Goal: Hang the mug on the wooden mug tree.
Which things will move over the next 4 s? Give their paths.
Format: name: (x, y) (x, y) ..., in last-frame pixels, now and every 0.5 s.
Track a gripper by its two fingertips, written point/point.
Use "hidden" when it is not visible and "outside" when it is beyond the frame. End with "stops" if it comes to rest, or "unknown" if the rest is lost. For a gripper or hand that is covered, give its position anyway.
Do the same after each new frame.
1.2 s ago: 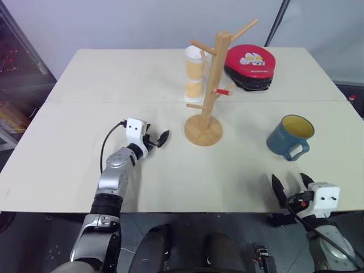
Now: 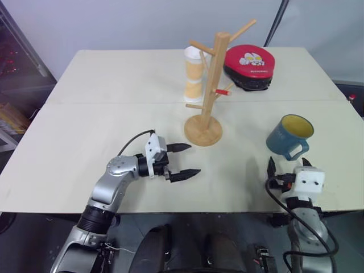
blue mug with yellow interior: (290, 136) (290, 136) (290, 136) (290, 135) (272, 139) (244, 132) (218, 115) (211, 112) (207, 111)
left gripper: (192, 146)/(201, 170) (195, 144)/(205, 169) (197, 142)/(207, 169) (197, 141)/(207, 167) (193, 140)/(203, 165) (184, 133)/(195, 157) (175, 122)/(187, 145) (173, 116)/(186, 139) (172, 112)/(186, 136)
right gripper: (271, 156)/(303, 158) (286, 152)/(319, 157) (295, 149)/(325, 156) (299, 149)/(312, 151) (288, 144)/(293, 142) (263, 125)/(267, 121) (236, 99)/(239, 94) (227, 96)/(231, 91) (218, 100)/(229, 85)

